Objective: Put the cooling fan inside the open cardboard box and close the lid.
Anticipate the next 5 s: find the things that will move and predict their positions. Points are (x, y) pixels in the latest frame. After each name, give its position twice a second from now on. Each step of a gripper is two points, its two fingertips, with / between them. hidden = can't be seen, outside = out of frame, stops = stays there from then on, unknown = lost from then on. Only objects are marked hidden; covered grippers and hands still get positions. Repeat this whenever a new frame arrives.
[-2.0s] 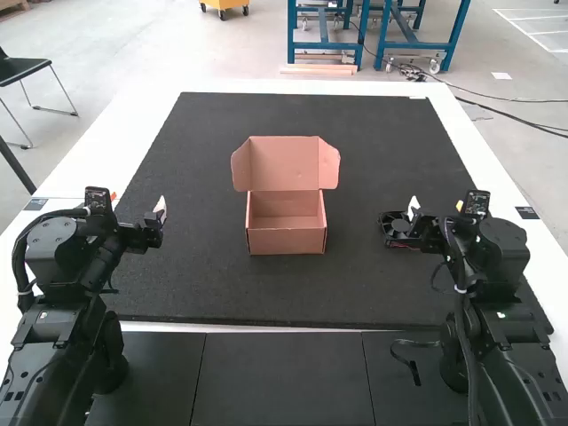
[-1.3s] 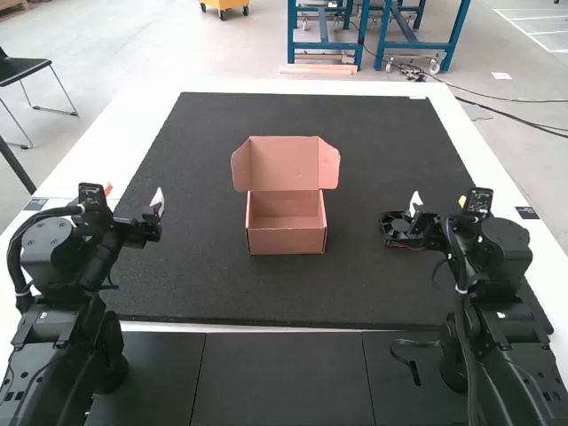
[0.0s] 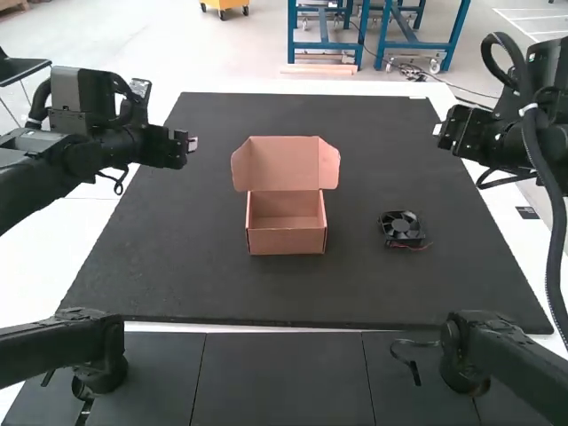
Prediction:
black cooling fan: (401, 228) (401, 228) (401, 228) (401, 228) (401, 228) (401, 228) (401, 228) (402, 229) (403, 230) (402, 232) (403, 215)
robot's left gripper: (149, 138)/(192, 143) (190, 148)/(229, 155) (183, 171)/(222, 180) (188, 177)/(226, 190) (197, 180)/(233, 194) (194, 179)/(230, 193) (188, 174)/(225, 187) (189, 170)/(226, 182) (189, 169)/(226, 181) (188, 170)/(226, 183) (181, 180)/(219, 193)
robot's right gripper: (438, 136)/(485, 147) (433, 161)/(479, 166) (422, 181)/(463, 181) (418, 203)/(456, 200) (421, 210)/(458, 209) (417, 213)/(452, 213) (416, 222)/(451, 222) (419, 232)/(454, 231) (420, 234)/(434, 234) (422, 236)/(422, 236) (426, 215)/(426, 215)

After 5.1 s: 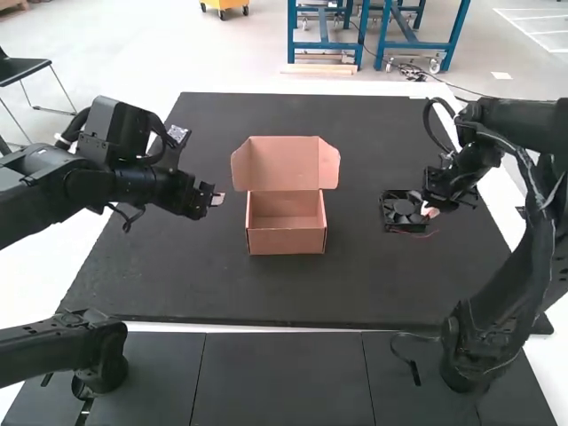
black cooling fan: (404, 211) (353, 213) (313, 213) (292, 223) (281, 212) (285, 209) (285, 203) (283, 205) (282, 207) (284, 215) (286, 222)
robot's left gripper: (180, 184)/(218, 198) (176, 188)/(214, 204) (174, 185)/(212, 200) (174, 181)/(213, 195) (174, 181)/(214, 194) (174, 181)/(214, 194) (172, 186)/(211, 199) stops
robot's right gripper: (425, 215)/(425, 215) (378, 219)/(378, 219) (339, 219)/(339, 219) (315, 226)/(315, 226) (303, 215)/(303, 215) (306, 213)/(306, 213) (305, 207)/(305, 207) (303, 210)/(303, 210) (301, 210)/(301, 210) (303, 216)/(303, 216) (294, 214)/(308, 217)

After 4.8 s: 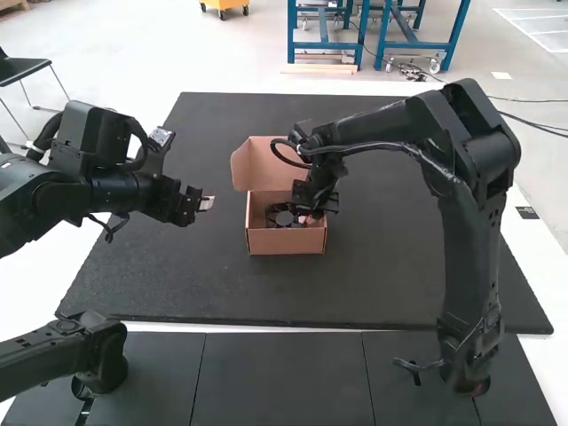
robot's left gripper: (168, 188)/(208, 201) (170, 184)/(209, 196) (181, 182)/(220, 194) (165, 171)/(206, 177) (163, 177)/(204, 180) (173, 175)/(212, 178) (178, 166)/(217, 168) (181, 160)/(219, 162) (183, 157)/(221, 160) (186, 154)/(224, 156) (197, 153)/(234, 156)
robot's right gripper: (303, 222)/(305, 222) (287, 202)/(308, 205) (289, 169)/(317, 167) (330, 171)/(357, 164) (341, 177)/(365, 171) (328, 179)/(351, 174) (320, 174)/(342, 170) (324, 166)/(346, 162) (334, 154)/(349, 152) (336, 155)/(349, 153) (338, 160)/(346, 159)

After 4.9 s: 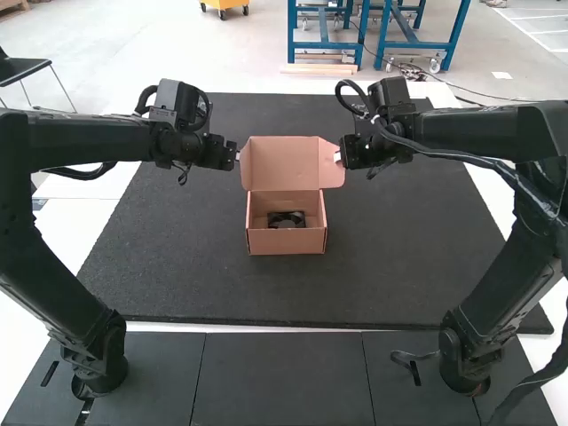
brown cardboard box with lid: (289, 194) (288, 194) (289, 194) (289, 194) (288, 194) (287, 194) (287, 194) (286, 194) (286, 198) (286, 202) (286, 206)
robot's left gripper: (197, 153)/(234, 156) (197, 156)/(234, 160) (202, 155)/(238, 159) (202, 155)/(238, 159) (202, 156)/(238, 160) (202, 156)/(238, 160) (202, 155)/(238, 160) (210, 163)/(246, 168) (208, 171)/(245, 177) (205, 167)/(242, 173) (192, 153)/(230, 156)
robot's right gripper: (337, 159)/(348, 158) (339, 151)/(343, 150) (337, 151)/(343, 150) (337, 151)/(342, 150) (336, 152)/(337, 151) (333, 152)/(334, 152) (322, 156)/(322, 156) (316, 165)/(316, 165) (320, 177)/(320, 177) (323, 192)/(323, 192) (322, 200)/(333, 197)

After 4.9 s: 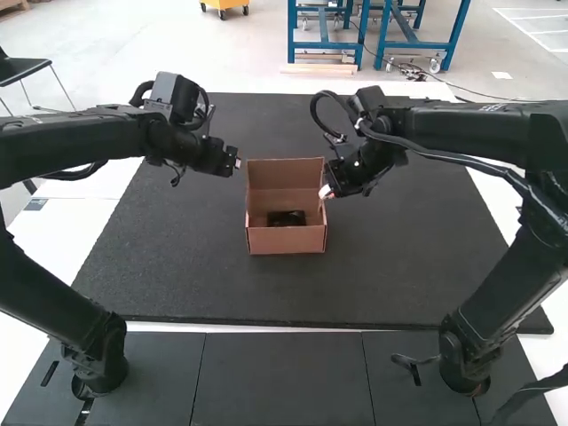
brown cardboard box with lid: (286, 206) (286, 208) (286, 209) (286, 209) (286, 213) (286, 222) stops
robot's left gripper: (197, 160)/(234, 165) (189, 127)/(228, 130) (199, 130)/(237, 133) (219, 142)/(255, 147) (222, 170)/(257, 177) (225, 197)/(260, 205) (227, 208)/(260, 214) (219, 203)/(255, 209) (186, 180)/(225, 183) (179, 181)/(218, 186) (144, 164)/(186, 168)
robot's right gripper: (323, 197)/(329, 195) (321, 198)/(337, 194) (326, 150)/(344, 146) (342, 152)/(361, 146) (344, 154)/(363, 147) (344, 154)/(363, 148) (344, 163)/(364, 157) (345, 165)/(365, 159) (350, 153)/(374, 145) (373, 149)/(414, 144) (418, 149)/(464, 150)

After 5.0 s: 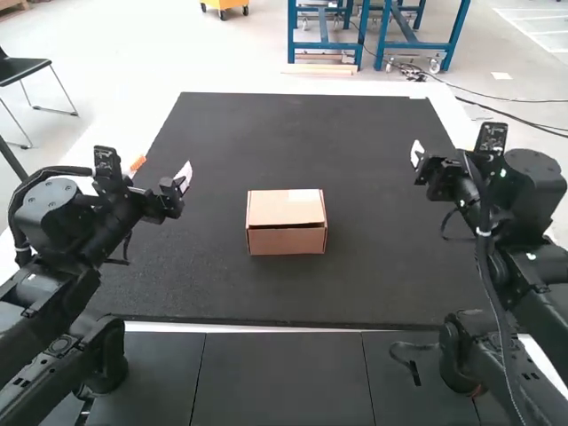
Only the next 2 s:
robot's left gripper: (144, 164)/(186, 168) (146, 176)/(187, 185) (125, 191)/(166, 190) (126, 203)/(166, 199) (125, 203)/(166, 200)
robot's right gripper: (418, 149)/(464, 150) (419, 182)/(463, 183) (412, 204)/(454, 203) (409, 206)/(450, 205) (409, 206)/(450, 205)

